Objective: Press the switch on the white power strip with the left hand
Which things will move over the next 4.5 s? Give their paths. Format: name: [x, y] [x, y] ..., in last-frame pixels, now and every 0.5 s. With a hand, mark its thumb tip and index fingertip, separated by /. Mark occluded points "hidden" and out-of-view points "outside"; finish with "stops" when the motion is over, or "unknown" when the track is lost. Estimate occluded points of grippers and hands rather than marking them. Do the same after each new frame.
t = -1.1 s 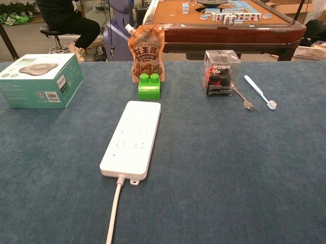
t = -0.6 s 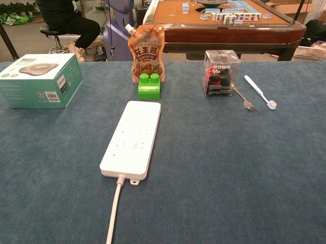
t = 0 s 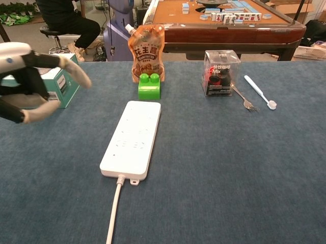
left robot hand: [59, 103]/[89, 85] [121, 120]/[153, 113] [131, 143]/[160, 139] [128, 152]/[153, 149] [115, 152]/[139, 149] [106, 154]/[130, 151] [106, 156]/[130, 155] [106, 159]/[130, 157] [105, 159]/[130, 157] [82, 121]/[111, 116]

